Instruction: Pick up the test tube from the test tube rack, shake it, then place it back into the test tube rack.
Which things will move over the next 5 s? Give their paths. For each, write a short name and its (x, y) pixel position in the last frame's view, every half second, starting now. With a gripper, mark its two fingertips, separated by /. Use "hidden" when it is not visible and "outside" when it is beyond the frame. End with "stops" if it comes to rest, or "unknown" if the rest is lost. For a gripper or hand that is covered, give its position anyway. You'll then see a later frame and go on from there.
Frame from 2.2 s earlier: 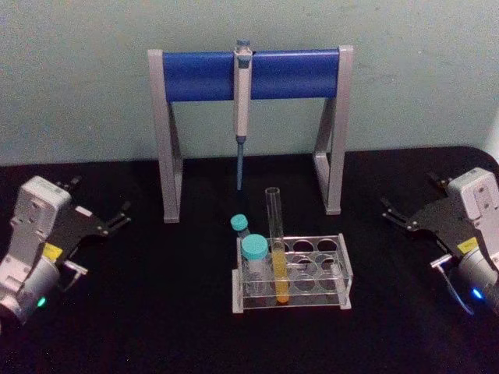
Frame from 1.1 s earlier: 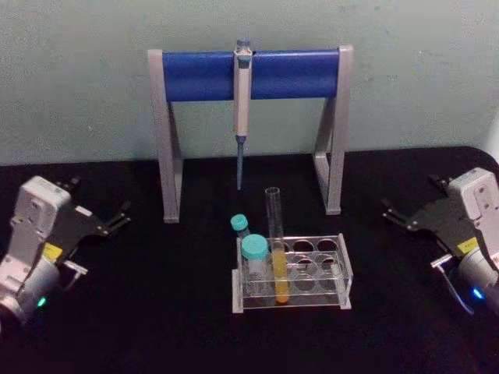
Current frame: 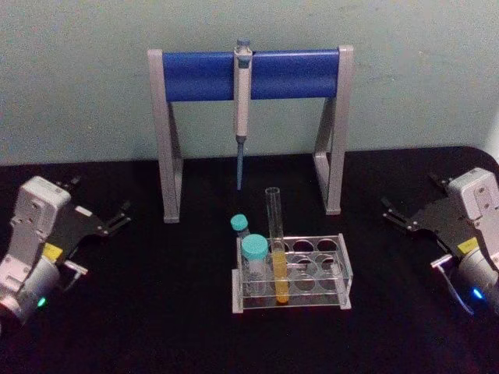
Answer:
robot's right gripper: (387, 200)/(432, 175) (385, 203)/(429, 178) (368, 224)/(414, 198) (320, 244)/(363, 215) (281, 236)/(321, 205) (261, 224)/(299, 196) (254, 225)/(291, 198) (253, 226)/(289, 199) (257, 222)/(284, 202) (267, 215)/(277, 208) (268, 215)/(277, 208)

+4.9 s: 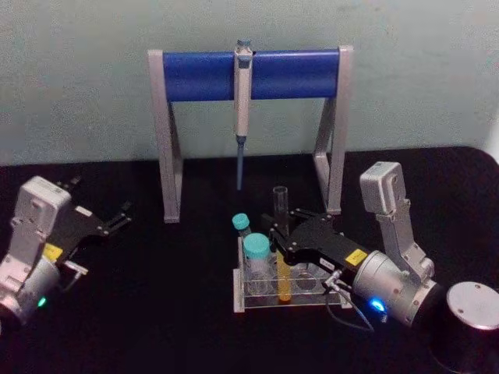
glass test tube with orange liquid: (282, 244) (281, 245) (283, 235) (287, 220) (303, 176) (331, 182) (318, 183) (304, 183) (301, 181) (313, 186) (322, 204)
robot's right gripper: (268, 215)/(277, 208) (266, 216)/(275, 208) (267, 216)/(276, 209) (273, 193)/(282, 184) (292, 148)/(302, 141) (321, 156)/(332, 149) (308, 185)/(318, 177) (277, 170)/(287, 162) (292, 152)/(301, 145) (308, 153)/(318, 146) (319, 175)/(330, 168)

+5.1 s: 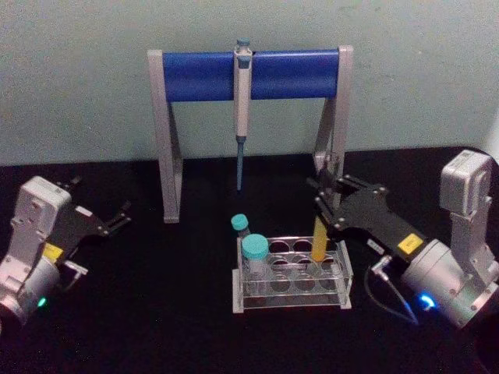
glass test tube with orange liquid: (324, 207) (292, 198) (300, 177) (315, 179) (315, 199) (285, 196) (293, 187) (301, 177) (306, 181) (304, 204) (296, 217)
robot's right gripper: (311, 180)/(322, 172) (274, 168)/(284, 161) (290, 147)/(301, 140) (308, 149)/(319, 142) (299, 180)/(309, 172) (270, 161)/(280, 153) (292, 143)/(303, 136) (296, 141)/(306, 134) (295, 151)/(305, 144) (292, 177)/(301, 168) (283, 190)/(292, 181)

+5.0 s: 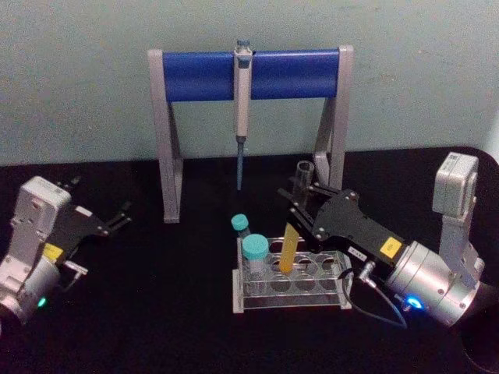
glass test tube with orange liquid: (296, 217) (292, 223) (288, 234) (285, 245) (281, 246) stops
robot's right gripper: (283, 190)/(292, 181) (279, 196)/(288, 188) (276, 207)/(284, 199) (271, 219)/(280, 211) (271, 220)/(279, 213) (265, 224)/(283, 209) (257, 231)/(291, 203) (257, 228)/(292, 198) (278, 186)/(319, 153) (342, 170)/(392, 152) (358, 221)/(407, 209)

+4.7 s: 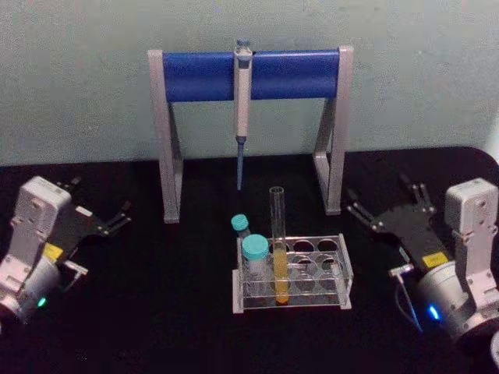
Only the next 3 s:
robot's right gripper: (353, 192)/(403, 177) (360, 233)/(407, 222) (359, 245)/(405, 235) stops

